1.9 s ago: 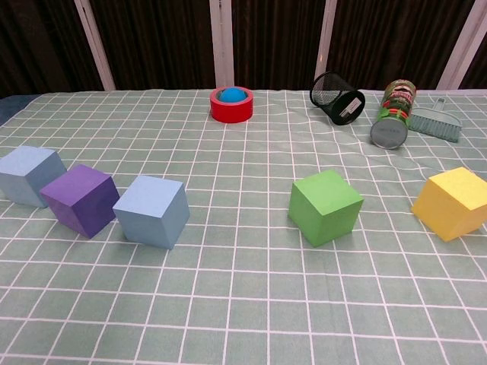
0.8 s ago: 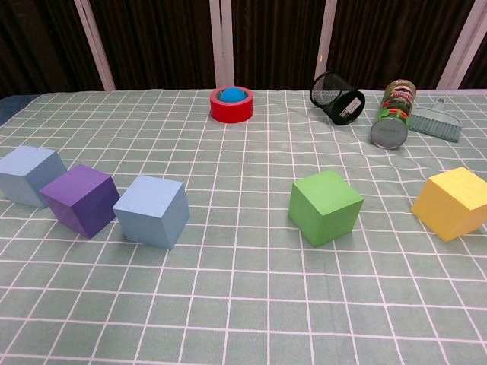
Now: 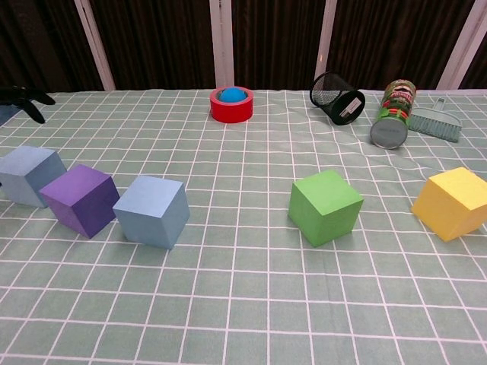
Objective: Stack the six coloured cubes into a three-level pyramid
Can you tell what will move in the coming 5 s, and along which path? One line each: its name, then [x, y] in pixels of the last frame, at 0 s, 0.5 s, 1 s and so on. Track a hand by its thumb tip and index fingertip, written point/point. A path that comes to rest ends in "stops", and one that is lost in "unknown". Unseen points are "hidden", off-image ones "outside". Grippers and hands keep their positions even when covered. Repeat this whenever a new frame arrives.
purple cube: [81, 200] [81, 200] [81, 200] [81, 203] [93, 191] [118, 163] [158, 148] [182, 149] [191, 154] [195, 156] [196, 156]
left robot hand: [1, 184]/[54, 103] [46, 193]/[110, 126] [50, 205]/[116, 140] [58, 212]/[121, 146] [78, 202]/[130, 134] [110, 171]/[146, 107] [155, 154]/[180, 96] [182, 154]/[200, 100] [191, 158]/[207, 105] [193, 159]/[209, 106] [188, 158]/[206, 105]

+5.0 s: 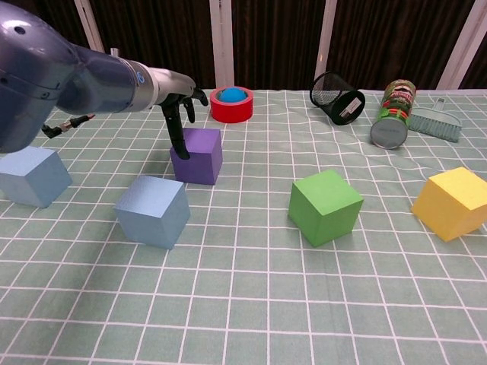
light blue cube: [152, 211] [152, 211] [152, 211] [152, 211] [152, 211] [152, 211] [152, 211] [152, 211] [152, 215] [157, 205] [174, 170]
left robot hand: [188, 158]/[206, 105] [187, 163]/[205, 110] [184, 161]/[202, 108] [179, 143]/[199, 83] [142, 159]/[181, 90] [120, 189]/[174, 113] [119, 216]/[179, 141] [133, 227]/[192, 154] [145, 236]/[201, 164] [155, 222]/[208, 151] [176, 183]/[222, 112]

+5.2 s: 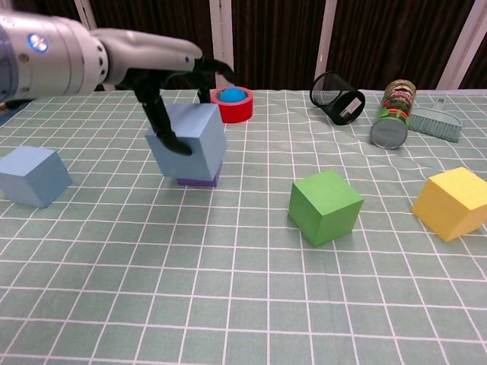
light blue cube: [187, 141] [226, 107] [261, 125] [256, 147] [245, 155] [240, 160] stops
left robot hand: [190, 152]/[233, 81] [236, 115]/[266, 56] [272, 133]/[294, 79] [266, 155]/[288, 105] [255, 163]/[276, 114] [250, 168]/[270, 119] [248, 168]/[269, 119] [244, 171]/[267, 120] [241, 170]/[264, 118] [234, 165]/[258, 113] [221, 166]/[245, 113]

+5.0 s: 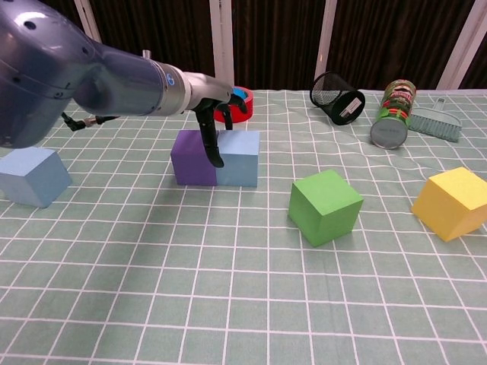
green cube: [325, 207] [325, 207] [325, 207] [325, 207] [325, 207] [325, 207] [325, 207] [325, 207] [324, 206] [318, 199] [330, 197]
left robot hand: [221, 166]/[245, 113] [219, 168]/[243, 115] [217, 167]/[240, 113] [206, 112]/[227, 46] [96, 110]/[111, 27] [31, 111]/[42, 19] [27, 97]/[34, 5] [26, 92]/[32, 3] stops
right robot hand: outside outside outside outside outside outside [446, 248]/[401, 161] [367, 241]/[335, 159] [323, 228]/[299, 153] [293, 211]/[275, 141] [310, 209]/[297, 140]

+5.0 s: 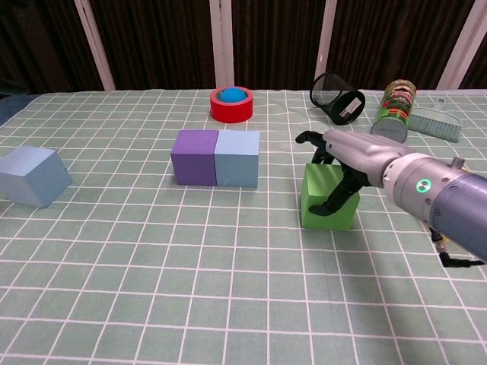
green cube: [330, 197] [326, 176] [320, 163] [301, 160] [294, 158] [291, 161] [286, 161] [283, 161] [285, 160] stops
right robot hand: [310, 209]/[297, 140] [307, 187]/[295, 119] [301, 173]/[291, 112] [282, 168]/[275, 110] [275, 167]/[267, 108] [272, 170]/[263, 112] [268, 171]/[260, 113] [265, 171]/[257, 114] [266, 170]/[259, 113] [266, 170]/[260, 114] [267, 177]/[257, 121]

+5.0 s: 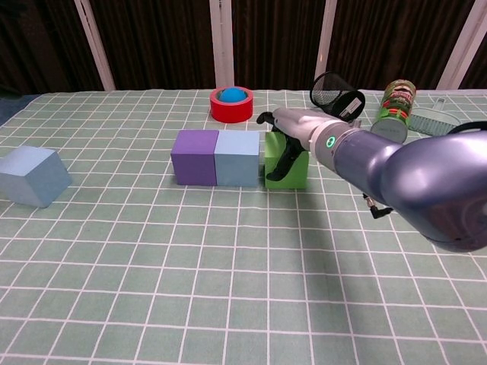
left robot hand: [21, 94]/[30, 6] [21, 94]/[30, 6] [20, 90]/[28, 3] [20, 81]/[27, 1] [22, 79]/[27, 0] [23, 81]/[28, 0] [24, 85]/[29, 0] [24, 87]/[29, 1] [25, 95]/[32, 8] [29, 115]/[37, 31] [26, 117]/[31, 36]
right robot hand: [267, 177]/[257, 121] [269, 179]/[259, 122] [279, 167]/[267, 105] [324, 184]/[308, 119] [337, 207]/[319, 142] [328, 219]/[311, 154] [318, 221]/[302, 157] [323, 218]/[307, 153] [368, 203]/[350, 136] [461, 190]/[438, 110] [485, 194]/[464, 113]

